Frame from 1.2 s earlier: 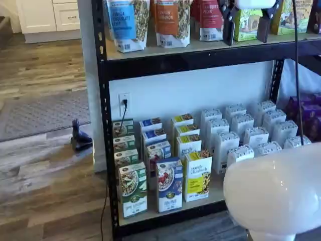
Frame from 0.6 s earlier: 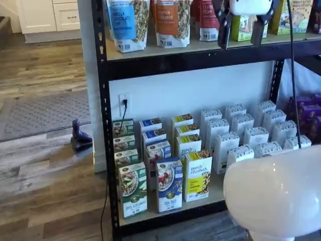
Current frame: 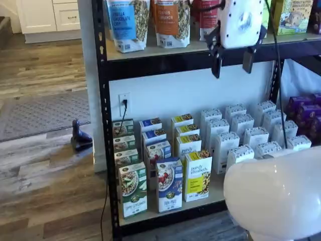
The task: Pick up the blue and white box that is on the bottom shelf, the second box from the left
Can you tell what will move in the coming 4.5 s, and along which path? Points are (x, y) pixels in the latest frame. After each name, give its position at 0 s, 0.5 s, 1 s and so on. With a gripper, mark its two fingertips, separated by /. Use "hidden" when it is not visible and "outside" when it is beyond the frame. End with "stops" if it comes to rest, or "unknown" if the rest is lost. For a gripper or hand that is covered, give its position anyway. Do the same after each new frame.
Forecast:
white robot gripper with black fingers: (216, 77)/(247, 72) (205, 105)/(234, 100) (195, 132)/(222, 127) (189, 152)/(215, 146) (184, 160)/(208, 155) (177, 165)/(201, 161) (169, 167)/(191, 163) (165, 167)/(187, 163) (165, 167)/(186, 163) (166, 165)/(186, 160)

